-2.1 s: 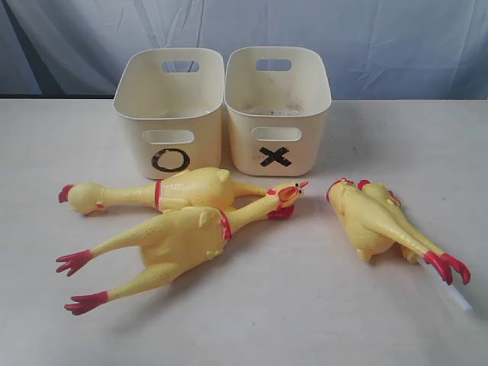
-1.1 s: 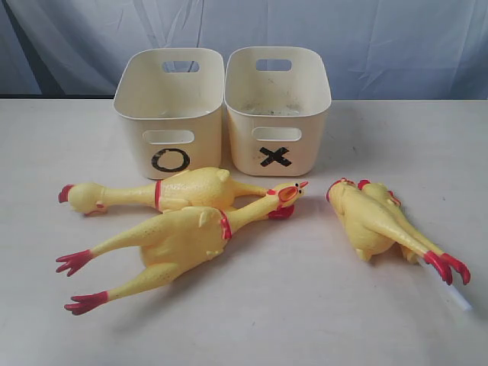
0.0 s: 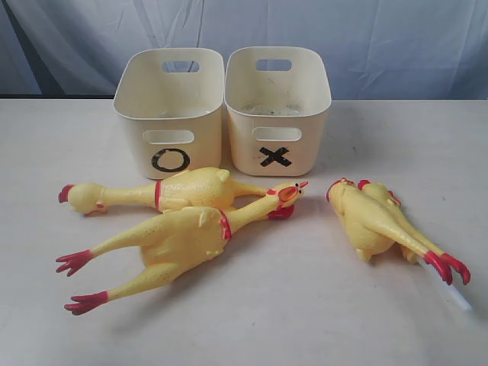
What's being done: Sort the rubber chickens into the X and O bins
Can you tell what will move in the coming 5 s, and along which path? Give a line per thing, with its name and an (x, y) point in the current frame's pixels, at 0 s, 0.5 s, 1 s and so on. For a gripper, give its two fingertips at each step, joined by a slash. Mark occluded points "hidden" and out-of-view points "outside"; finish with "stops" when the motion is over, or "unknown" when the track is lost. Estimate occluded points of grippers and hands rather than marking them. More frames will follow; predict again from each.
robot's right gripper: outside outside outside (486, 216)/(486, 216) (453, 230)/(454, 230) (424, 232)/(425, 231) (415, 223)/(423, 216) (384, 241)/(415, 213) (383, 245)/(417, 213) (376, 257)/(409, 227) (384, 249)/(400, 234)

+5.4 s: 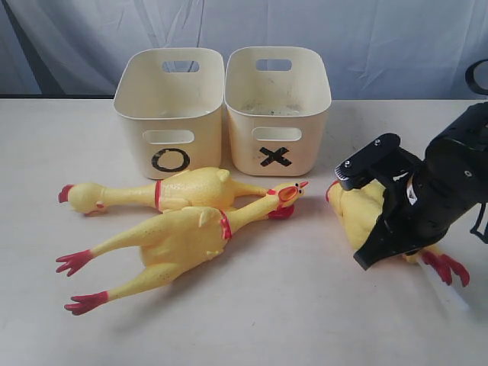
headless rubber chicken body: (382, 226) (363, 154) (343, 82) (318, 56) (288, 59) (272, 73) (280, 126) stops
robot's right gripper: (388, 245)/(396, 237) (391, 235)/(400, 229) (368, 136)/(378, 132) (300, 81)/(309, 80) (273, 68)/(281, 68) (278, 72)/(290, 71) (289, 63)/(314, 63) (305, 54)/(332, 52) (371, 133)/(402, 124) (398, 236)/(428, 224) (388, 224)/(420, 207)

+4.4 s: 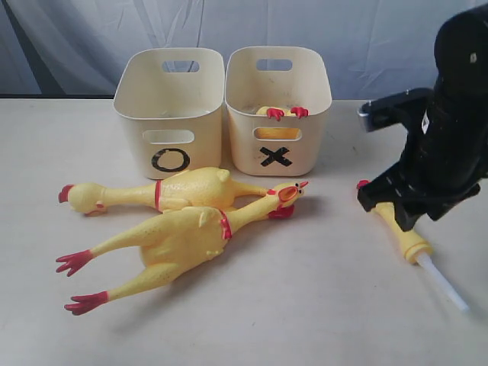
rubber chicken head with white tube: (404, 233) (404, 233) (404, 233) (404, 233) (404, 233) (402, 233) (415, 228) (428, 192) (422, 170) (396, 143) (388, 99)
robot's right gripper: (399, 224)/(429, 213) (394, 222)/(421, 209) (370, 238)/(413, 218) (379, 232)/(424, 218) (375, 240)/(420, 226) (387, 237)/(409, 230) (398, 239)/(413, 235) (418, 197)/(434, 193) (421, 176)/(437, 173) (385, 147)/(401, 147) (377, 97)/(392, 99)

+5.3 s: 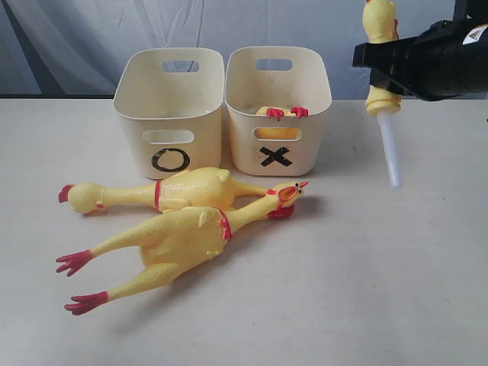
rubber chicken head with white tube: (384, 73) (352, 68) (321, 62) (300, 72) (281, 85) (264, 96) (259, 98) stops
robot's right gripper: (373, 77)/(388, 79) (358, 68)/(372, 71) (315, 60)/(327, 66) (269, 53)/(278, 60) (270, 43)/(278, 50) (264, 36)/(287, 56) (264, 42)/(291, 58) (323, 48)/(324, 48) (365, 98)/(365, 98) (411, 195)/(411, 195) (457, 211)/(457, 211)

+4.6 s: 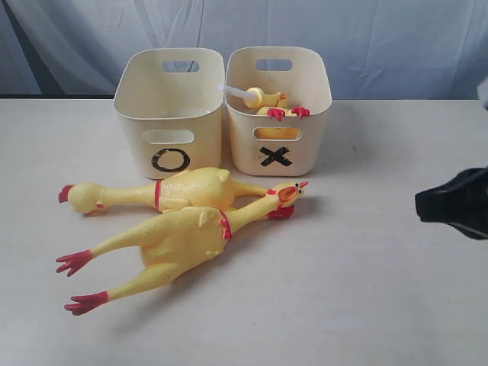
robot's left gripper: outside outside outside outside outside (42, 134)/(42, 134) (58, 104)/(58, 104) (49, 121)/(50, 121) (22, 66)/(22, 66) (87, 125)/(88, 125) (155, 159)/(170, 168)
robot's right gripper: (419, 205)/(419, 205) (462, 217)/(462, 217) (449, 260)/(449, 260) stops

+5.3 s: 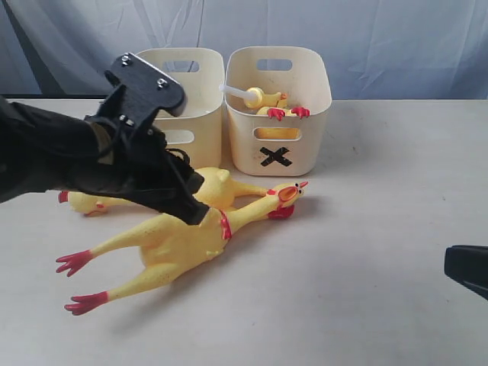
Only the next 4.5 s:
whole yellow rubber chicken: (181, 242) (181, 242) (181, 242) (181, 242) (180, 242) (179, 241) (170, 237) (153, 201) (132, 153) (112, 106)
robot's left gripper: (174, 165)/(201, 186) (229, 170)/(250, 196) (251, 197)/(266, 224) (250, 210)/(262, 237) (246, 203)/(259, 229) (244, 212)/(251, 226) (234, 204)/(242, 216) (241, 171)/(250, 183) (240, 107)/(252, 118) (163, 11)/(178, 19)

